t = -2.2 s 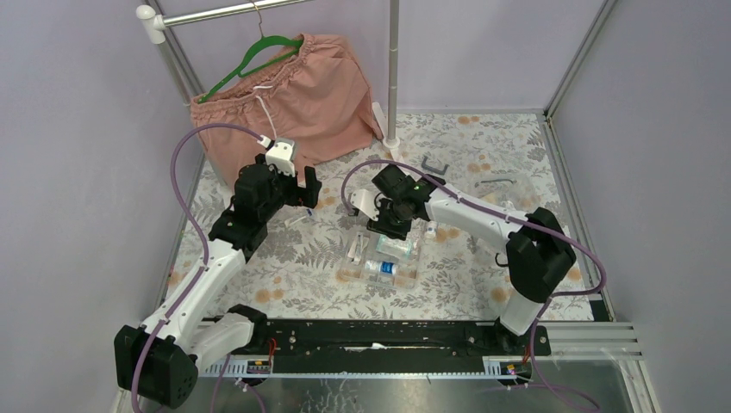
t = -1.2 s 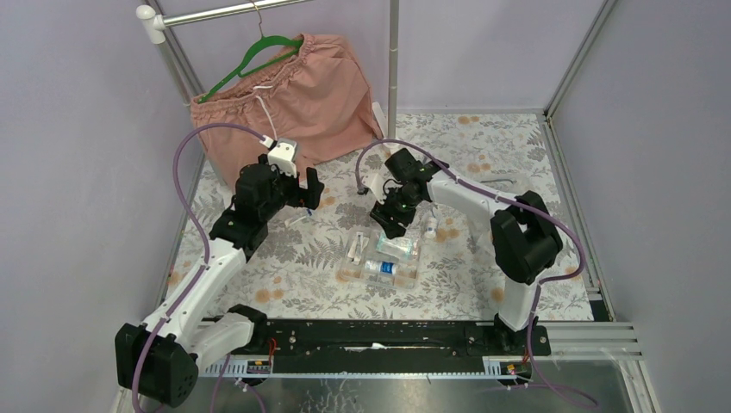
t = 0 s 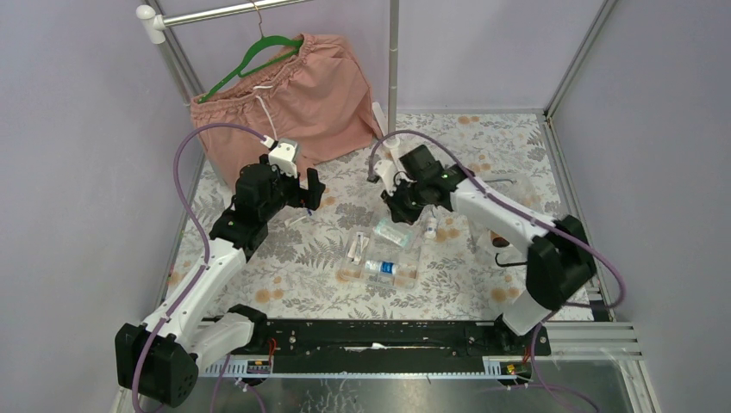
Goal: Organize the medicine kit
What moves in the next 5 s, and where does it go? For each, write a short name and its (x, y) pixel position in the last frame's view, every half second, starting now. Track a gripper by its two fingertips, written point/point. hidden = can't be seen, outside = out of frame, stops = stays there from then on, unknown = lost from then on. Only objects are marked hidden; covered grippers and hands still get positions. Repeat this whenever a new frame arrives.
white and teal flat packet: (392, 233) (442, 202) (488, 202) (493, 219) (495, 229) (495, 229) (495, 229) (495, 229) (495, 229) hidden hidden
robot's left gripper: (295, 175)/(324, 184) (302, 178)/(330, 187) (305, 179)/(333, 187) (305, 178)/(332, 187) (303, 177)/(331, 186) (290, 178)/(320, 180) (286, 185)/(316, 183) stops
robot's right gripper: (394, 219)/(394, 219) (450, 188)/(450, 188) (514, 185)/(514, 185) (512, 193)/(512, 193) (503, 187)/(520, 184) (440, 184)/(456, 187) (421, 206)/(440, 207) (423, 222)/(443, 222) (427, 230)/(439, 230) (413, 224)/(418, 222) (386, 241)/(388, 236)

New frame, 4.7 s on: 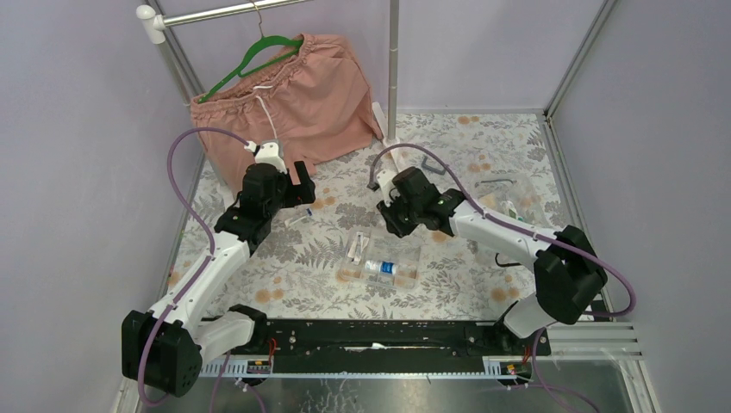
robot's left gripper: (282, 187)/(313, 183) (282, 186)/(312, 183) (281, 186)/(311, 183) (281, 186)/(311, 182) (280, 188)/(311, 185) (284, 202)/(312, 206) (293, 216)/(316, 221) (306, 226)/(323, 229) (296, 211)/(318, 215) (287, 216)/(311, 220) (291, 219)/(302, 222)
robot's right gripper: (389, 229)/(393, 225) (388, 245)/(390, 240) (389, 247)/(390, 242) (388, 249)/(390, 236) (384, 240)/(390, 222) (386, 239)/(395, 222) stops

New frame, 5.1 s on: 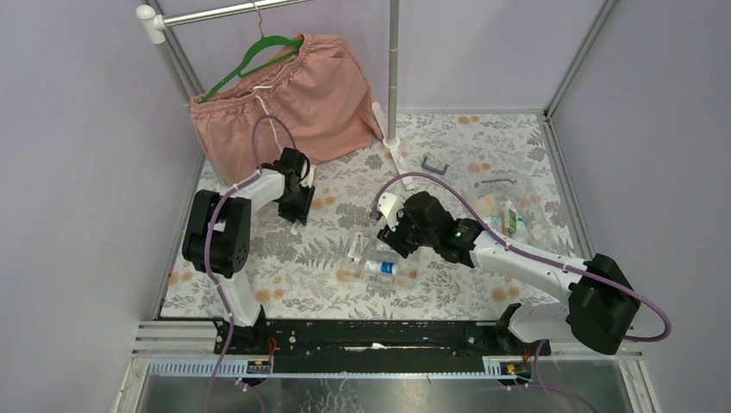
small white tube with blue tip: (298, 220) (317, 220) (341, 224) (355, 243) (355, 248) stops
robot's left gripper: (295, 221)/(304, 222) (313, 227)/(316, 227) (342, 223)/(345, 223) (355, 239)/(361, 239) (354, 242)/(362, 242) (350, 232)/(360, 233) (303, 183)/(325, 181) (288, 184)/(312, 183) stops
robot's right gripper: (388, 243)/(396, 227) (388, 243)/(396, 227) (390, 239)/(400, 224) (395, 223)/(409, 210) (395, 223)/(409, 210) (407, 206)/(424, 198) (401, 195)/(422, 191) (383, 194)/(405, 190) (386, 203)/(402, 199) (390, 204)/(397, 202) (396, 205)/(403, 203)

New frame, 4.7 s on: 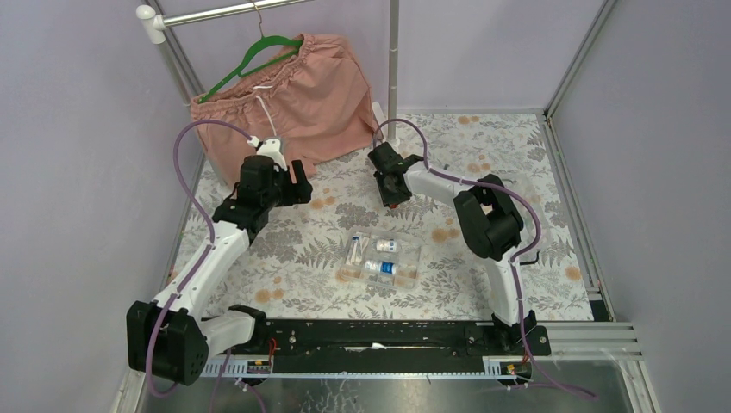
small white bottle: (386, 245) (386, 245) (386, 245) (386, 245) (386, 245) (385, 245) (385, 245) (381, 244) (372, 244) stops
small white tube with blue tip: (354, 249) (354, 249) (354, 249) (354, 249) (354, 249) (352, 249) (352, 249) (347, 248) (339, 247) stops
small round red tin: (392, 205) hidden hidden hidden (409, 273) (409, 273) (409, 273) (404, 272) (395, 272) stops
clear compartment tray: (383, 256) (383, 256) (383, 256) (383, 256) (383, 256) (380, 256) (380, 256) (375, 256) (367, 256) stops
white bottle with blue label: (380, 267) (380, 267) (380, 267) (380, 267) (380, 267) (378, 266) (378, 266) (373, 265) (364, 265) stops
cotton swab packet: (359, 246) (359, 246) (359, 246) (359, 246) (359, 246) (356, 248) (356, 248) (351, 248) (344, 247) stops
robot's right gripper: (390, 204)/(397, 202) (404, 213)/(412, 211) (401, 253)/(409, 250) (405, 269)/(412, 266) (404, 269)/(413, 265) (397, 260)/(412, 255) (425, 247)/(439, 244) (416, 260)/(430, 256) (399, 240)/(415, 236) (461, 180)/(486, 184) (464, 191)/(488, 195)

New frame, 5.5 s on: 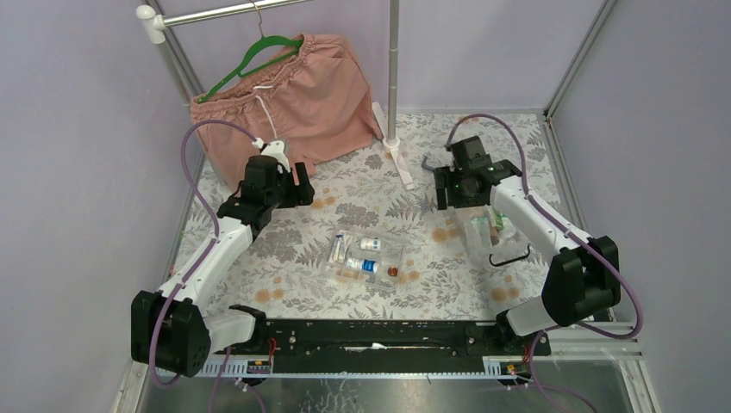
white and teal flat packet: (483, 232) (439, 235) (430, 235) hidden hidden hidden hidden (429, 235) stops
small white tube with blue tip: (337, 246) (337, 246) (337, 246) (337, 246) (337, 246) (337, 242) (338, 231) (332, 210) (337, 187) (404, 168) (425, 180)
small round red tin: (393, 272) (393, 272) (393, 272) (393, 272) (393, 272) (391, 271) (387, 270) (378, 258) (378, 241) (428, 223) (450, 230)
clear compartment tray: (365, 256) (365, 256) (365, 256) (365, 256) (365, 256) (365, 253) (365, 248) (358, 232) (360, 212) (421, 193) (442, 202)
white bottle with blue label: (362, 265) (362, 265) (362, 265) (362, 265) (362, 265) (361, 262) (359, 256) (351, 239) (351, 217) (409, 195) (432, 204)
cotton swab packet: (342, 246) (342, 246) (342, 246) (342, 246) (342, 246) (342, 242) (342, 233) (335, 213) (341, 189) (407, 170) (427, 182)
clear medicine box with dark latches: (491, 224) (445, 228) (436, 228) stops
brown medicine bottle: (492, 233) (448, 234) (440, 234) hidden hidden hidden hidden (440, 234) stops
green and white medicine pack: (498, 219) (451, 218) (441, 218) hidden hidden hidden hidden hidden hidden (441, 218) hidden
robot's left gripper: (288, 191)/(313, 190) (289, 192)/(313, 190) (289, 192)/(313, 190) (289, 192)/(313, 190) (289, 192)/(313, 190) (289, 192)/(313, 190) (289, 192)/(313, 190) (288, 192)/(312, 190) (255, 185)/(284, 176) stops
robot's right gripper: (439, 207)/(462, 204) (392, 221)/(413, 214) (393, 206)/(411, 195) (387, 247)/(393, 237) (384, 264)/(388, 253) (387, 264)/(390, 257) (384, 258)/(384, 258) (377, 248)/(377, 248) (377, 226)/(377, 226) (431, 209)/(431, 209) (455, 217)/(455, 217)

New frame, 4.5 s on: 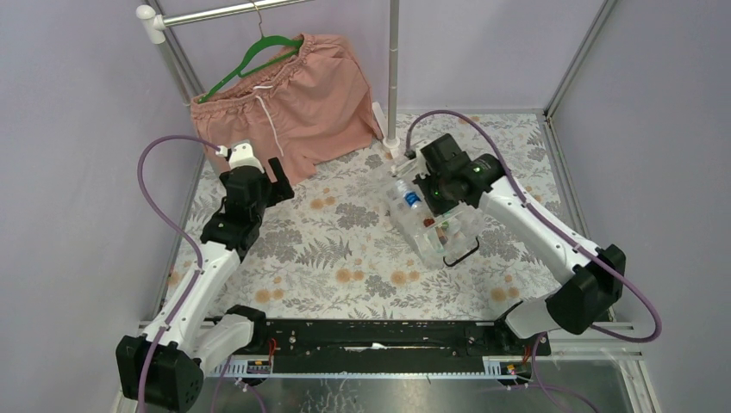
small white tube with blue tip: (404, 168) (425, 180) (426, 186) (419, 186) (410, 185) (402, 185) (375, 190) (350, 198) stops
small round red tin: (428, 222) (450, 230) (454, 236) (447, 237) (439, 236) (433, 235) (413, 238) (393, 241) (389, 242) stops
clear compartment tray: (421, 193) (442, 202) (445, 208) (438, 208) (428, 208) (422, 208) (398, 212) (375, 217) stops
white bottle with blue label: (409, 195) (432, 204) (434, 210) (427, 211) (418, 211) (412, 211) (388, 217) (366, 223) stops
cotton swab packet: (407, 170) (427, 182) (428, 187) (421, 188) (412, 187) (404, 187) (378, 193) (353, 200) stops
clear medicine box with dark latches: (435, 227) (435, 227) (435, 227) (430, 224) (424, 221) (418, 220) (395, 223) (373, 228) stops
robot's right gripper: (432, 209)/(432, 209) (456, 217)/(456, 217) (459, 223)/(459, 223) (453, 224)/(453, 224) (439, 224)/(439, 224) (434, 224)/(434, 224) (413, 224)/(413, 224) (385, 232)/(386, 230) (388, 237)/(392, 231) (393, 207)/(396, 205) (406, 211)/(406, 211)

